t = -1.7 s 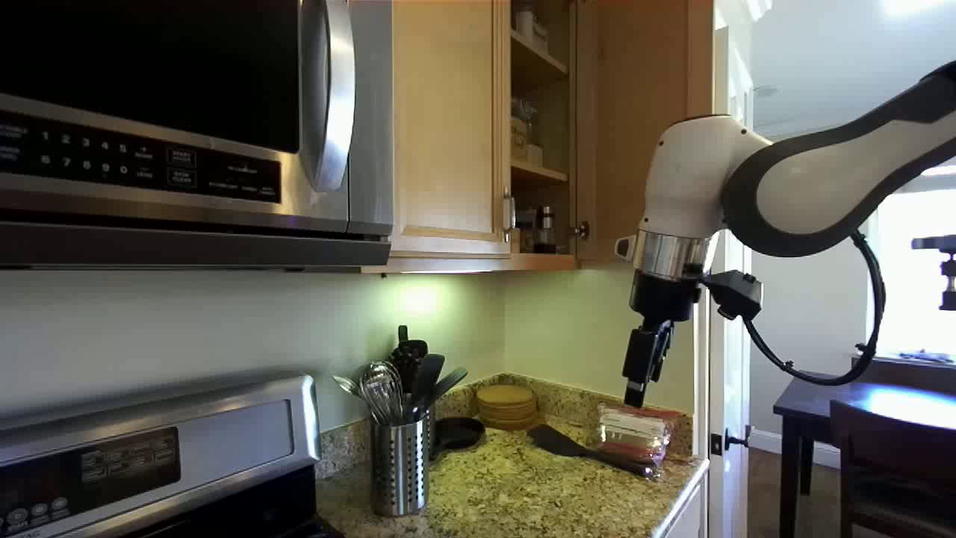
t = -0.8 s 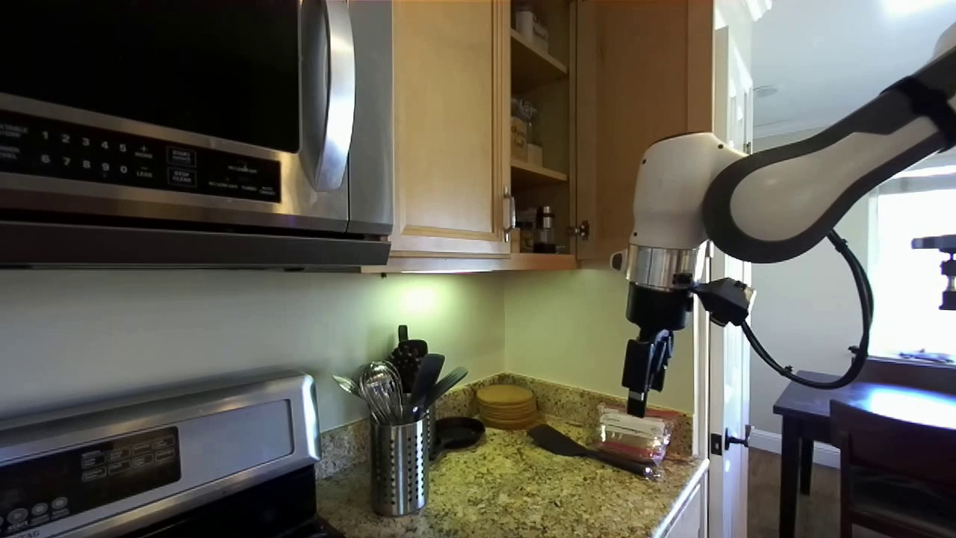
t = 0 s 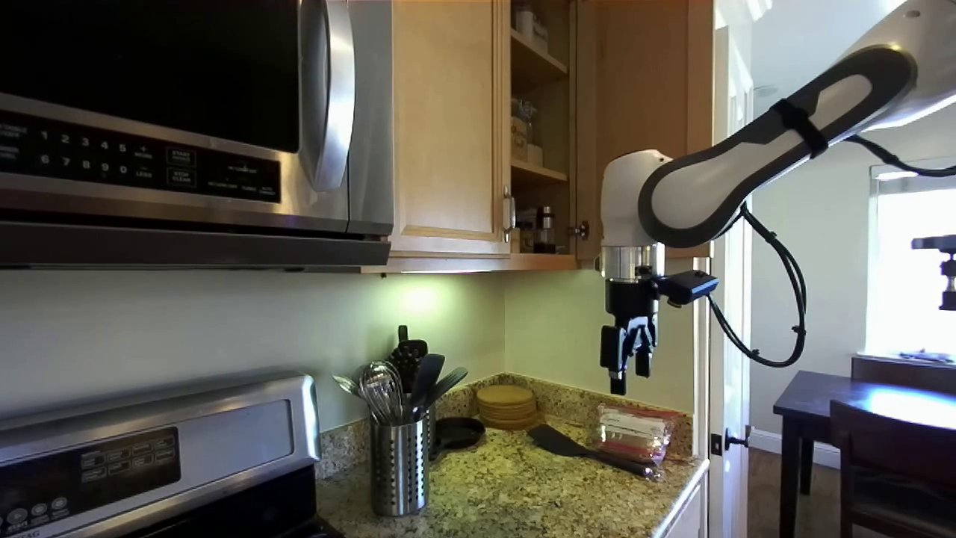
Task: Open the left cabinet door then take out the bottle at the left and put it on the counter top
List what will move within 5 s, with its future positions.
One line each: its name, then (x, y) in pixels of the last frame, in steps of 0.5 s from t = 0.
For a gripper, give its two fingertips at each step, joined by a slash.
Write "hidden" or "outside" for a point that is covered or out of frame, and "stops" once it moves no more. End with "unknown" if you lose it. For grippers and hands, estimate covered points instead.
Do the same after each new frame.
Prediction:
gripper: (641, 374)/(619, 391) (640, 374)/(618, 391) (622, 357)/(597, 369) (594, 316)/(569, 323) (574, 270)/(549, 274) (572, 264)/(547, 267) (567, 232)/(542, 231) (532, 216)/(514, 210) (518, 210)/(505, 204) (508, 212)/(499, 205) (507, 213)/(501, 206)

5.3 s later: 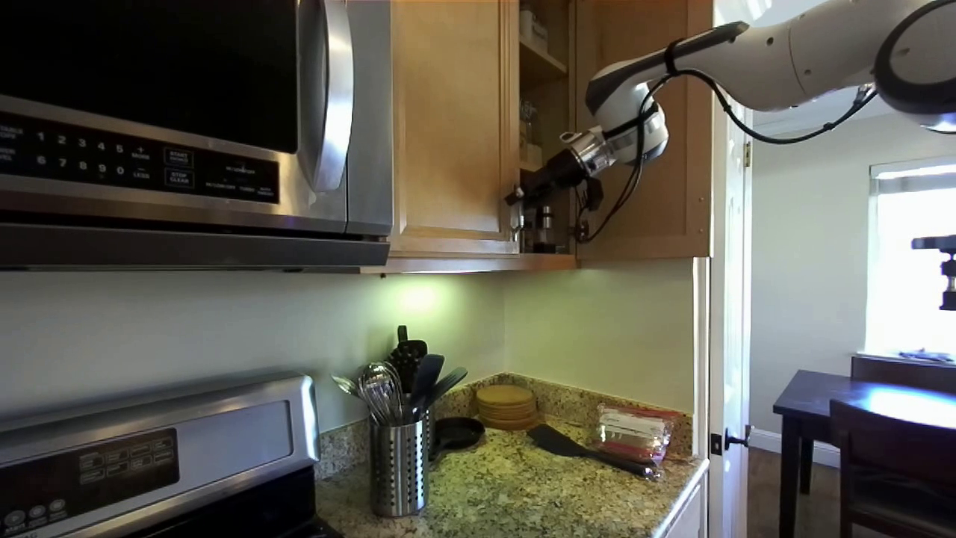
wooden cabinet door with metal handle: (456, 126) (470, 126) (481, 126) (489, 125) (458, 124) (476, 124) stops
gripper: (514, 212)/(509, 205) (533, 207)/(530, 200) (554, 201)/(552, 192) (563, 171)/(582, 150) (521, 162)/(541, 134) (530, 185)/(536, 163) (543, 187)/(547, 165) (544, 139)/(545, 114) (573, 124)/(562, 98) (607, 143)/(585, 125) (637, 161)/(610, 151)

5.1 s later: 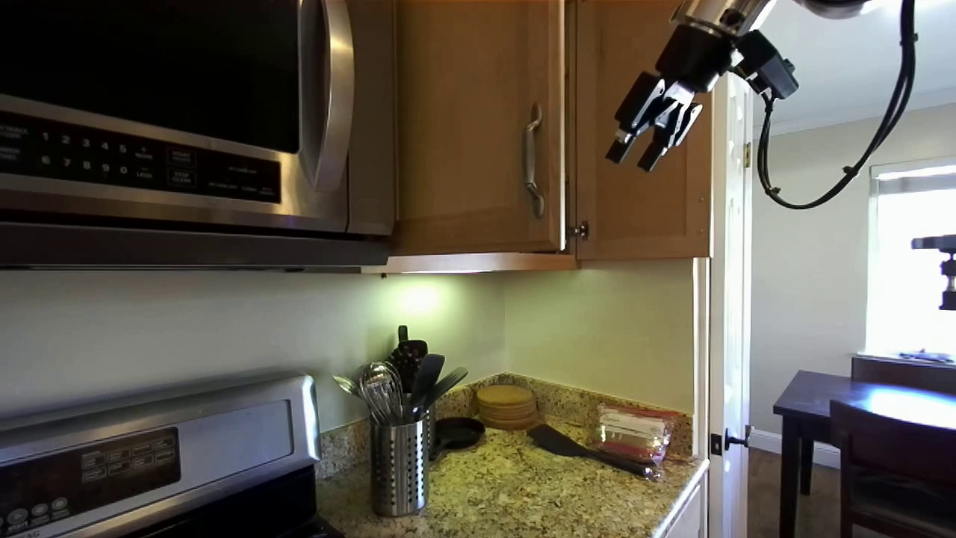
wooden cabinet door with metal handle: (480, 124) (465, 124) (450, 124) stops
gripper: (641, 167)/(613, 160) (630, 213)/(600, 213) (600, 239)/(570, 241) (597, 237)/(567, 239) (558, 236)/(528, 237) (516, 222)/(488, 222) (485, 222)/(458, 221) (467, 222)/(439, 221) (455, 229)/(427, 228) (448, 230)/(420, 229) (442, 235)/(422, 235)

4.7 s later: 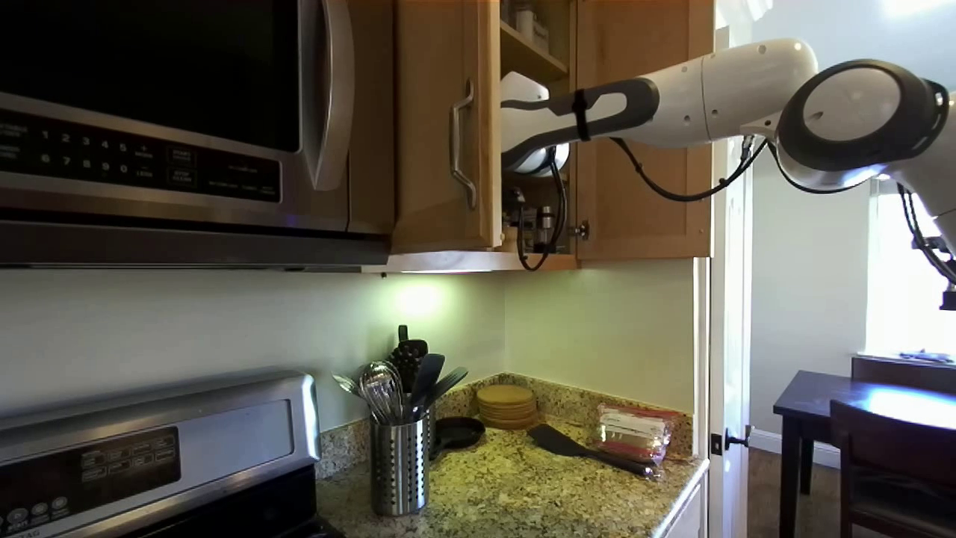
bottle with white label and black cap: hidden hidden hidden hidden hidden (524, 266) (521, 275) (517, 286) (512, 297) (516, 309) (521, 328)
gripper: (446, 231)/(420, 231) (441, 235)/(422, 235) (443, 226)/(424, 225) (466, 208)/(447, 206) (503, 235)/(482, 234) (535, 276)/(510, 277) (527, 301)/(500, 301) (522, 315)/(495, 315) (522, 314)/(495, 314) (524, 326)/(498, 327) (532, 338)/(508, 342)

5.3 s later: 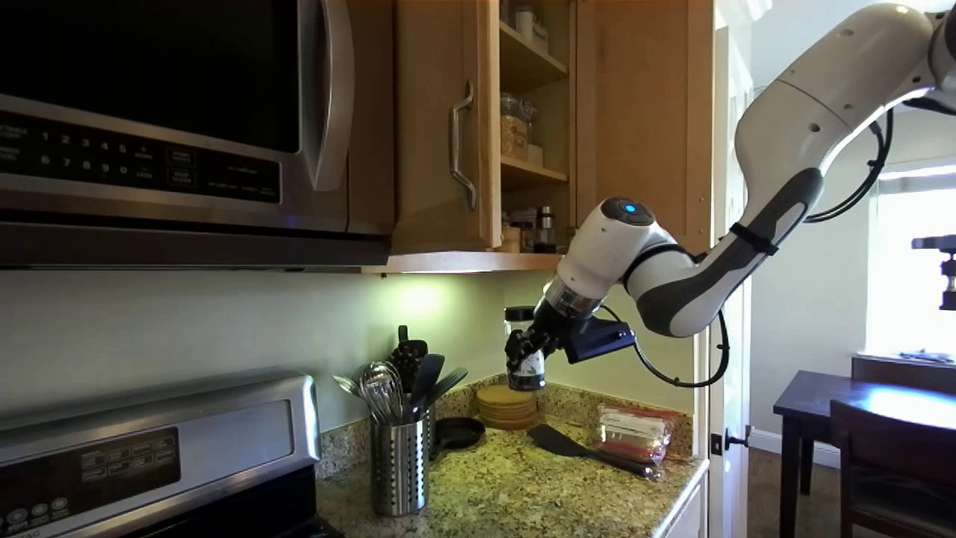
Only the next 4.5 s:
bottle with white label and black cap: (524, 348) (519, 386) (509, 419) (502, 455) (503, 478) (504, 484) stops
gripper: (534, 361)/(511, 367) (531, 399)/(508, 407) (518, 426)/(493, 432) (513, 467)/(487, 473) (517, 492)/(490, 499) (522, 491)/(486, 502) (528, 462)/(488, 471) (544, 449)/(504, 457) (550, 473)/(512, 484) (542, 484)/(503, 500)

